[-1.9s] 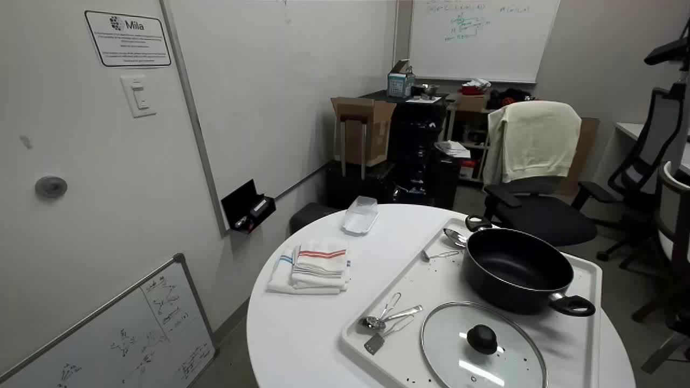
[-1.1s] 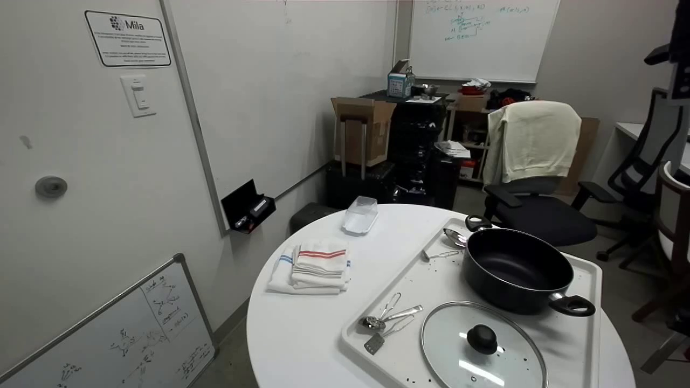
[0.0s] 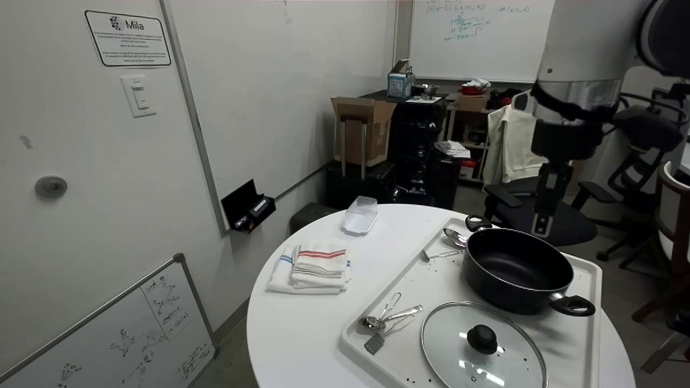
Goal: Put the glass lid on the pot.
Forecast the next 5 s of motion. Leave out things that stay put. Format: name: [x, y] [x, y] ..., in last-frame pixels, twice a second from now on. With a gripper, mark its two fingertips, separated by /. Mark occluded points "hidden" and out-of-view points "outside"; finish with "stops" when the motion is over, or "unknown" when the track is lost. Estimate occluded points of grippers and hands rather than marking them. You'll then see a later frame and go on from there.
gripper: [547, 209]/[538, 232] [518, 239]/[514, 267] [507, 268]/[507, 299] [504, 294]/[506, 329] [497, 307]/[500, 344] [487, 313]/[489, 350] [481, 315]/[482, 352] [478, 321]/[478, 349] [476, 326]/[476, 345] [473, 324]/[473, 343] [473, 308]/[473, 326]

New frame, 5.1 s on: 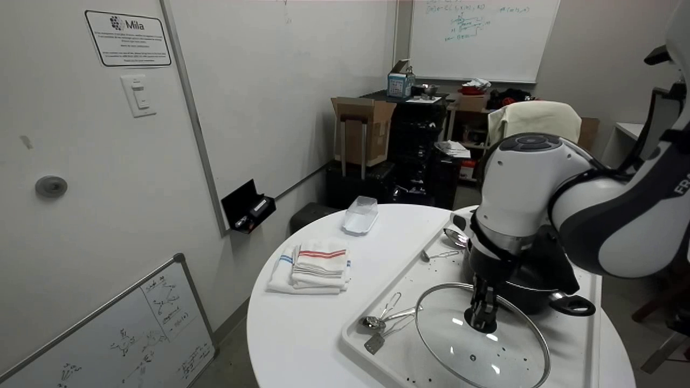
glass lid with black knob: [482, 337] [498, 318] [514, 288] [528, 264] [535, 248] [533, 240] [527, 242] [525, 246] [523, 250] stops
gripper: [474, 305]/[475, 324] [487, 284]/[489, 303] [503, 258]/[504, 274] [519, 236]/[518, 250] [530, 222]/[526, 233] [531, 217]/[525, 226] [525, 222]/[517, 230] [520, 226]/[512, 234] [522, 231]/[514, 239] stops

